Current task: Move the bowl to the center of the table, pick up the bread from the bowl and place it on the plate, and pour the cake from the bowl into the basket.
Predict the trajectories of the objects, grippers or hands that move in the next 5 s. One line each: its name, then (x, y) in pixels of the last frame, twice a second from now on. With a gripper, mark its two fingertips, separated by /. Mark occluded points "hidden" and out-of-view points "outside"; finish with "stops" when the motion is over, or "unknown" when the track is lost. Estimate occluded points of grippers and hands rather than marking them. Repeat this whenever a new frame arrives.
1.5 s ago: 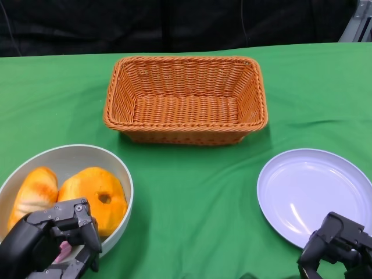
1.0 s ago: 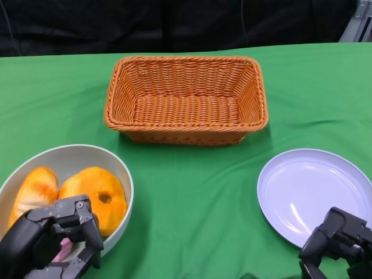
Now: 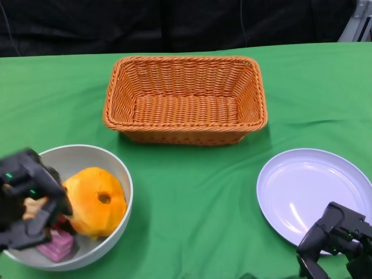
pale gray bowl: (65, 207) (65, 207) (65, 207) (65, 207) (70, 208) (83, 211) (124, 216) (152, 216) (170, 213) (167, 213) (167, 213)
ring-shaped bread: (93, 201) (93, 201) (93, 201) (93, 201) (98, 202) (112, 203) (151, 205) (176, 203) (192, 200) stops
ring-shaped bread: (33, 203) (33, 203) (33, 203) (33, 203) (39, 205) (54, 209) (95, 220) (123, 225) (141, 220) stops
purple-pink cake slice with cherry: (51, 242) (51, 242) (51, 242) (51, 242) (57, 243) (72, 247) (114, 255) (145, 256) (160, 252) stops
yellow cake slice: (93, 224) (93, 224) (93, 224) (93, 224) (98, 224) (112, 224) (148, 225) (174, 220) (188, 217) stops
salmon-pink cake slice: (48, 216) (48, 216) (48, 216) (48, 216) (53, 217) (67, 220) (106, 228) (134, 229) (147, 227) stops
chocolate cake slice: (68, 220) (68, 220) (68, 220) (68, 220) (73, 221) (87, 222) (125, 225) (151, 222) (165, 219) stops
left gripper: (60, 201)/(69, 213) outside outside outside (12, 179)/(9, 173) (27, 179)/(31, 169) (45, 180)/(64, 184) (69, 183)/(90, 191) (80, 179)/(100, 184) (71, 173)/(73, 163) (60, 161)/(49, 133)
right gripper: (301, 257)/(299, 252) (299, 257)/(297, 253) (297, 258)/(296, 254) (295, 258)/(294, 254) (293, 258)/(292, 254) (292, 258)/(291, 253) (291, 257)/(290, 253) (287, 257)/(285, 252) (288, 256)/(286, 251) stops

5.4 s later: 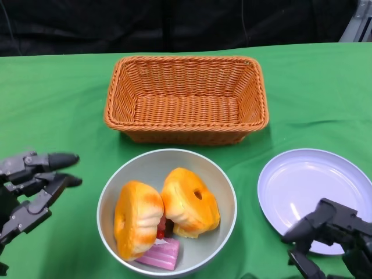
pale gray bowl: (167, 213) (167, 213) (167, 213) (167, 213) (172, 212) stops
ring-shaped bread: (190, 201) (190, 201) (190, 201) (190, 201) (188, 199) (190, 183) (193, 163) (234, 133) (301, 165) (318, 206) (318, 212)
ring-shaped bread: (138, 220) (138, 220) (138, 220) (138, 220) (142, 222) (146, 223) (149, 224) stops
purple-pink cake slice with cherry: (158, 253) (158, 253) (158, 253) (158, 253) hidden hidden (171, 253) stops
yellow cake slice: (187, 217) (187, 217) (187, 217) (187, 217) (192, 217) (195, 217) stops
left gripper: (67, 177)/(78, 158) (67, 186)/(85, 180) (70, 185)/(87, 180) (72, 183)/(88, 178) (70, 182)/(88, 177) (71, 183)/(89, 178) (72, 184)/(90, 178) (74, 184)/(88, 178) (73, 184)/(86, 178) (70, 182)/(83, 176) (69, 182)/(82, 177)
right gripper: (291, 252)/(282, 239) (244, 235)/(227, 185) (207, 239)/(190, 172) (190, 230)/(176, 171) (179, 225)/(164, 174) (175, 206)/(163, 160) (173, 184)/(166, 142) (218, 151)/(216, 105) (288, 171)/(289, 133) (310, 195)/(311, 171) (313, 206)/(313, 177)

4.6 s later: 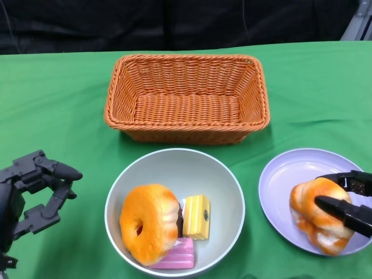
pale gray bowl: (174, 213) (174, 213) (174, 213) (174, 213) (174, 213) (174, 213) (174, 213) (174, 213) (174, 213) (173, 212) (167, 211)
ring-shaped bread: (321, 214) (318, 212) (314, 209) (310, 207) (310, 211) (309, 215) stops
ring-shaped bread: (149, 224) (149, 224) (149, 224) (149, 224) (149, 224) (149, 224) (149, 224) (149, 224) (149, 224) (146, 220) (139, 217)
yellow cake slice: (196, 217) (196, 217) (196, 217) (196, 217) (196, 217) (196, 217) (196, 217) (196, 217) (196, 217) (195, 215) (191, 211)
right gripper: (315, 200)/(316, 179) (312, 208)/(312, 176) (310, 216)/(308, 173) (307, 224)/(304, 170) (303, 225)/(301, 171) (300, 226)/(298, 171) (267, 223)/(258, 165) (226, 219)/(209, 157) (182, 239)/(149, 184) (188, 255)/(143, 213) (178, 253)/(130, 208)

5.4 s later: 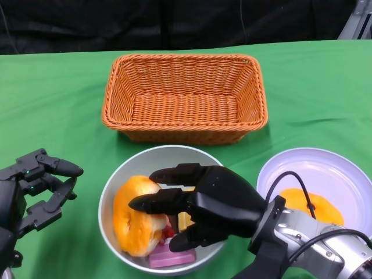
ring-shaped bread: (139, 216) (146, 217) (147, 219) (146, 219) (143, 219) (142, 220) (152, 208) (176, 170) (231, 146) (301, 160) (336, 172)
yellow cake slice: (191, 210) (194, 212) (193, 212) (192, 212) hidden hidden (196, 217) stops
left gripper: (76, 178)/(83, 171) (75, 175)/(83, 170) (75, 176)/(81, 169) (74, 176)/(80, 170) (76, 176)/(82, 170) (76, 178)/(83, 172) (76, 178)/(84, 173) (73, 178)/(81, 172) (66, 176)/(76, 170) (63, 174)/(72, 169) (60, 173)/(70, 168)
right gripper: (170, 247)/(128, 204) (164, 236)/(128, 195) (179, 244)/(134, 205) (176, 244)/(130, 206) (166, 242)/(125, 207) (163, 241)/(125, 209) (168, 226)/(140, 197) (189, 191)/(171, 156) (241, 169)/(235, 130) (301, 179)/(302, 146) (335, 188)/(335, 160)

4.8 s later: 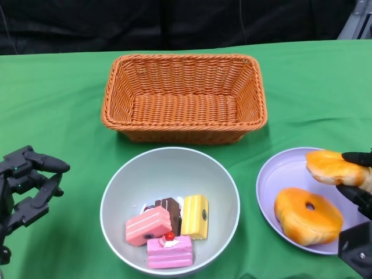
ring-shaped bread: (309, 216) (301, 220) (293, 225) (288, 229) stops
ring-shaped bread: (343, 169) (326, 177) (309, 184) (304, 181) (311, 172) (308, 180) stops
lavender plate: (318, 201) (309, 204) (300, 206) (296, 210) stops
left gripper: (61, 173)/(70, 168) (59, 173)/(69, 168) (58, 174)/(69, 169) (58, 174)/(70, 169) (59, 174)/(71, 169) (60, 175)/(71, 170) (67, 193)/(83, 177) (93, 254)/(129, 198) (112, 270)/(152, 228) (118, 263)/(151, 240) (123, 261)/(151, 245)
right gripper: (337, 185)/(342, 156) (332, 192)/(325, 166) (327, 199)/(308, 176) (324, 199)/(306, 171) (325, 197)/(311, 161) (314, 198)/(305, 162) (294, 187)/(297, 141) (312, 178)/(303, 166) (309, 190)/(300, 183) (304, 207)/(296, 200) (303, 212)/(295, 206)

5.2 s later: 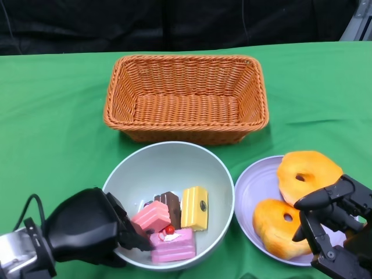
pale gray bowl: (167, 206) (172, 202) (171, 187) (176, 155) (196, 109) (226, 72) (231, 52) (220, 43) (207, 37) (199, 38) (189, 32)
purple-pink cake slice with cherry: (173, 245) (178, 239) (180, 221) hidden hidden hidden hidden hidden (174, 102) hidden (167, 96)
yellow cake slice: (195, 209) (198, 206) (198, 191) (205, 157) hidden hidden hidden hidden hidden (195, 98) (195, 98)
salmon-pink cake slice: (150, 220) (155, 217) (155, 203) (157, 170) (164, 114) (160, 80) hidden hidden (159, 117) stops
chocolate cake slice: (167, 210) (171, 209) (172, 196) (178, 169) hidden hidden hidden hidden (207, 109) (188, 112) (188, 112)
left gripper: (126, 263)/(154, 248) (134, 258)/(157, 237) (136, 246)/(151, 220) (137, 217)/(140, 184) (159, 164)/(160, 120) (196, 119)/(196, 65) (213, 84)/(202, 32) (205, 54)/(186, 20) (181, 34)/(169, 32) (171, 30)/(165, 44) (178, 17)/(155, 24)
right gripper: (302, 212)/(294, 206) (302, 211)/(294, 205) (300, 211)/(293, 206) (297, 212)/(289, 206) (286, 219)/(277, 212) (275, 229)/(266, 222) (270, 235)/(262, 228) (269, 237)/(260, 231) stops

